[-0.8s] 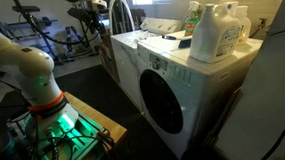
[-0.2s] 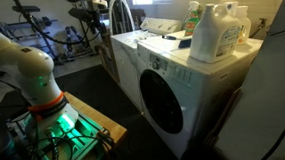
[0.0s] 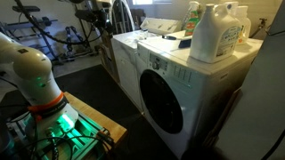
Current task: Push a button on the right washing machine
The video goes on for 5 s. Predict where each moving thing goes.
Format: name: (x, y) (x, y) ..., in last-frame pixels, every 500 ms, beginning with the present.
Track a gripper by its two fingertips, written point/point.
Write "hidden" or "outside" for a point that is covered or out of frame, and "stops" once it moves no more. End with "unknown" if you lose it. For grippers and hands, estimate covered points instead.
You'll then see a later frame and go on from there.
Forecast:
gripper: (112, 38)/(103, 34) (131, 43)/(122, 41) (142, 59)/(134, 55) (144, 61)/(137, 56) (152, 66)/(148, 62) (156, 71)/(156, 70) (161, 74)/(161, 74) (162, 74)/(162, 74) (162, 74)/(162, 74) (159, 80)/(159, 80) (147, 71)/(145, 69)

